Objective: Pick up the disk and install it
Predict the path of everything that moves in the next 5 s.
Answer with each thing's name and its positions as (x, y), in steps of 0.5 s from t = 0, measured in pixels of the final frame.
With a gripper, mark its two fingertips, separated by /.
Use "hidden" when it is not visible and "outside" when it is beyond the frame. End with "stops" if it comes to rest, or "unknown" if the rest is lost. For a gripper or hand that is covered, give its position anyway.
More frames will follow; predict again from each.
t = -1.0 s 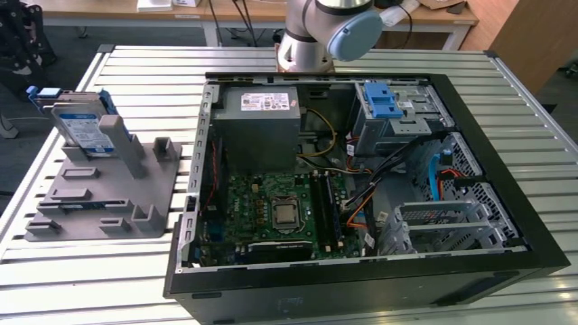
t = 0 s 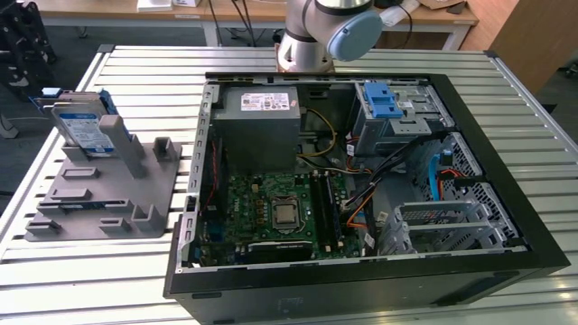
gripper: (47, 82)/(38, 95) (52, 84)/(40, 100) (52, 84)/(41, 100) (52, 83)/(40, 101) (54, 83)/(40, 102) (55, 87)/(42, 106) (57, 92)/(44, 110) (58, 92)/(45, 111) (58, 92)/(45, 111) (59, 93)/(46, 112) (61, 97)/(48, 115)

